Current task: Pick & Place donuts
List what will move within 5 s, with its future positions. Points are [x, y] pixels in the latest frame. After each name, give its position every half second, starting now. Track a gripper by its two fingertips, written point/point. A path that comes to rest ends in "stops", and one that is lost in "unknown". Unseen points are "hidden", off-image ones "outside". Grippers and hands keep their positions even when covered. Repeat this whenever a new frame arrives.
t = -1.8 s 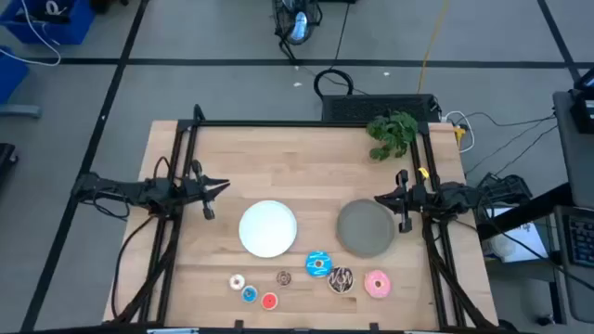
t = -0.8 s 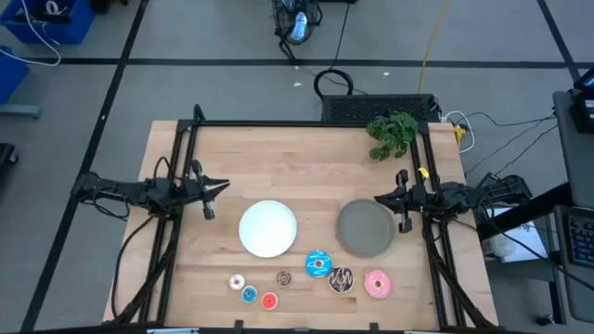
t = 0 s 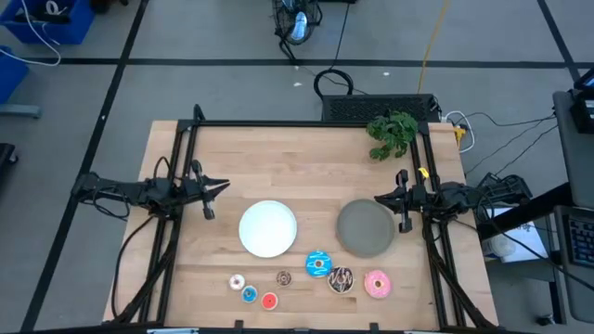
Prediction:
robot's left gripper: [231, 181]/[231, 183] [231, 181]/[232, 183] [231, 181]/[232, 183] [231, 181]/[232, 183] [231, 181]/[231, 183] [231, 181]/[231, 183] [230, 179]/[230, 182] [232, 193]/[232, 196] [239, 180]/[239, 181] [231, 230]/[231, 230] [224, 260]/[224, 261]

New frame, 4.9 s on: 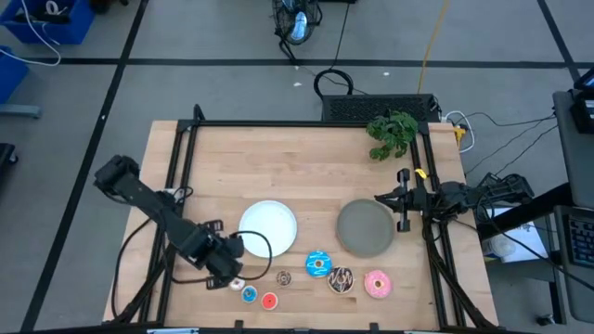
robot's left gripper: [225, 257]/[225, 258] [233, 271]/[233, 272] [233, 277]/[233, 280] [238, 268]/[236, 283] [243, 271]/[240, 292] [246, 273]/[243, 294] [243, 273]/[239, 293] [242, 273]/[239, 293] [243, 272]/[240, 292] [241, 274]/[239, 294] [238, 273]/[236, 293]

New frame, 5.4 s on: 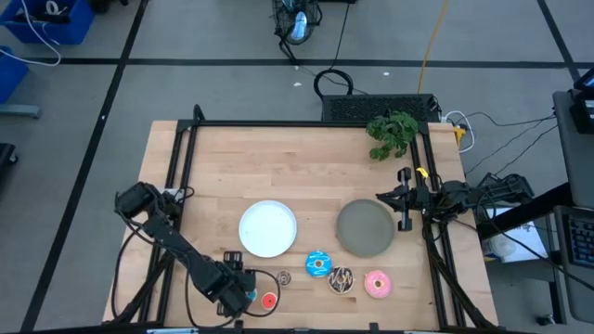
robot's left gripper: [240, 274]/[237, 293] [241, 273]/[239, 291] [239, 278]/[238, 288] [238, 270]/[237, 284] [241, 264]/[241, 278] [240, 264]/[240, 278] [240, 265]/[239, 279] [242, 251]/[241, 265] [246, 228]/[245, 242] [251, 215]/[251, 228] [251, 212]/[252, 225]

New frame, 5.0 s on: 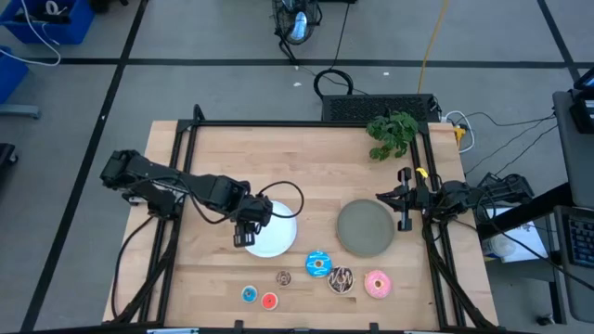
robot's left gripper: [251, 212]/[252, 225] [251, 212]/[252, 225] [253, 201]/[255, 214] [260, 198]/[262, 210] [271, 204]/[272, 216] [271, 210]/[271, 221] [273, 207]/[271, 222] [273, 203]/[270, 225] [270, 193]/[272, 217] [258, 206]/[258, 216] [257, 220]/[257, 221]

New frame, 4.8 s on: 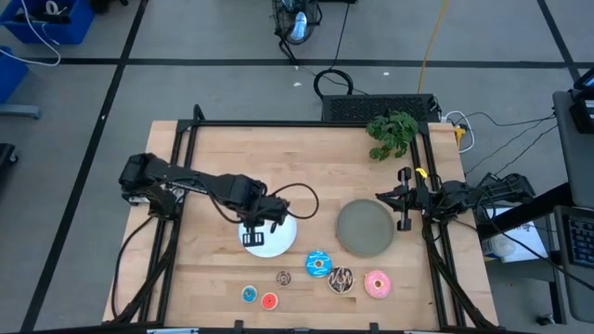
robot's left gripper: [258, 218]/[258, 219] [261, 224]/[261, 224] [261, 226]/[261, 227] [265, 228]/[265, 230] [258, 246]/[258, 248] [257, 265]/[257, 267] [257, 277]/[257, 279] [256, 291]/[256, 291] [252, 288]/[252, 289] stops

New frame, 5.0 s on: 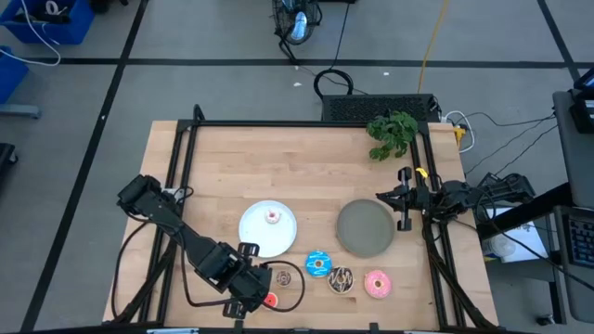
robot's left gripper: [255, 285]/[255, 286] [255, 284]/[254, 287] [252, 278]/[250, 292] [254, 276]/[251, 296] [257, 274]/[254, 294] [257, 282]/[253, 306] [255, 283]/[250, 306] [255, 286]/[250, 308] [255, 288]/[250, 310] [255, 284]/[250, 306] [253, 283]/[247, 305]

